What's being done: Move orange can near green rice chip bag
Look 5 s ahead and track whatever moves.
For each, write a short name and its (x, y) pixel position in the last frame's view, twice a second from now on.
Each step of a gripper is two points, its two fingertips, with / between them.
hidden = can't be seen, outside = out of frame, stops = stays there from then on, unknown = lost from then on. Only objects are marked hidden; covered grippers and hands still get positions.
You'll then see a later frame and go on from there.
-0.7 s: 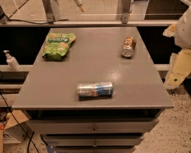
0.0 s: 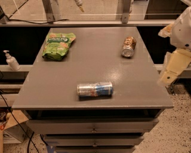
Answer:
orange can: (129, 47) (129, 47) (129, 47) (129, 47) (129, 47) (129, 47) (129, 47) (129, 47) (129, 47) (125, 46) (117, 45)
robot gripper: (161, 84)/(159, 35) (152, 79)/(152, 35) (143, 73)/(149, 33) (135, 66)/(147, 31) (130, 60)/(145, 28) (125, 60)/(143, 33) (120, 57)/(140, 36) (117, 55)/(138, 38) (117, 54)/(135, 40) (114, 52)/(129, 41) (111, 51)/(121, 42)

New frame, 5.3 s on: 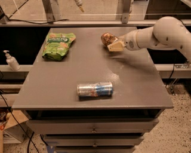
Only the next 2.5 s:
orange can: (111, 41) (109, 41) (104, 40) (94, 39) (84, 43) (78, 46)
robot gripper: (108, 48)/(116, 39) (107, 47)/(114, 39) (103, 46)/(110, 38) (93, 46)/(100, 36) (84, 50)/(90, 40) (79, 53)/(84, 43)

